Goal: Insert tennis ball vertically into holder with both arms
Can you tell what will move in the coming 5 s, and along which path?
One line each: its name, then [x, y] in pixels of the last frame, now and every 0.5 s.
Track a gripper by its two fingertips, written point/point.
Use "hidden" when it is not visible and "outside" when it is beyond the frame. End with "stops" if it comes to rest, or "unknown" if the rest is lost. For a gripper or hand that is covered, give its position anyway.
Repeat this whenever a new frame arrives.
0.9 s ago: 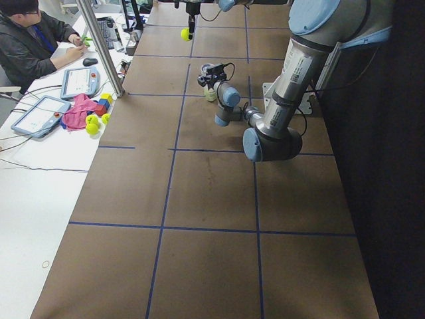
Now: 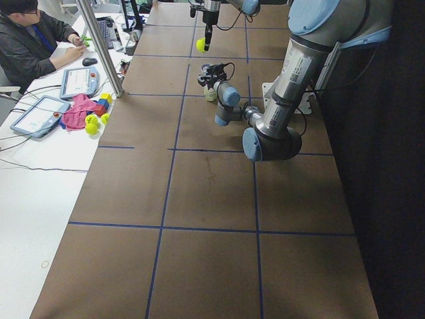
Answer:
yellow tennis ball: [202, 45] [203, 48] [204, 52] [207, 68] [209, 85] [211, 93] stops
robot's left gripper: [200, 75]/[214, 70] [200, 75]/[214, 70] [201, 75]/[214, 70] [200, 75]/[214, 70] [201, 76]/[215, 70] [202, 76]/[216, 71] [202, 76]/[216, 71] [202, 74]/[215, 69] [202, 68]/[216, 64] [201, 61]/[215, 56] [196, 54]/[211, 49]
robot's right gripper: [208, 52]/[208, 47] [212, 55]/[212, 50] [210, 59]/[210, 54] [210, 60]/[209, 55] [210, 61]/[210, 52] [210, 56]/[209, 48] [201, 44]/[200, 36] [196, 35]/[194, 27] [194, 30]/[191, 22] [193, 26]/[190, 19] [192, 16]/[188, 9]

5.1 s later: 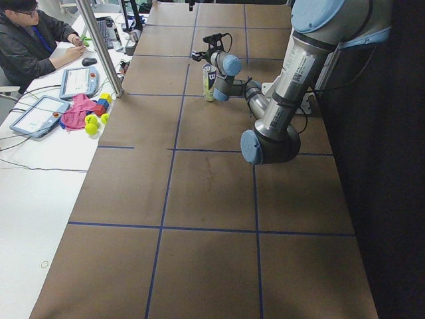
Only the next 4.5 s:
robot's left gripper: [194, 53]/[209, 49] [183, 62]/[197, 58] [165, 80]/[181, 76] [146, 103]/[164, 99] [130, 142]/[149, 132] [151, 202]/[165, 184] [179, 235]/[190, 213] [188, 238]/[196, 215] stops
robot's right gripper: [193, 13]/[189, 6] [196, 2]/outside outside outside outside [215, 1]/outside [219, 2]/outside stops

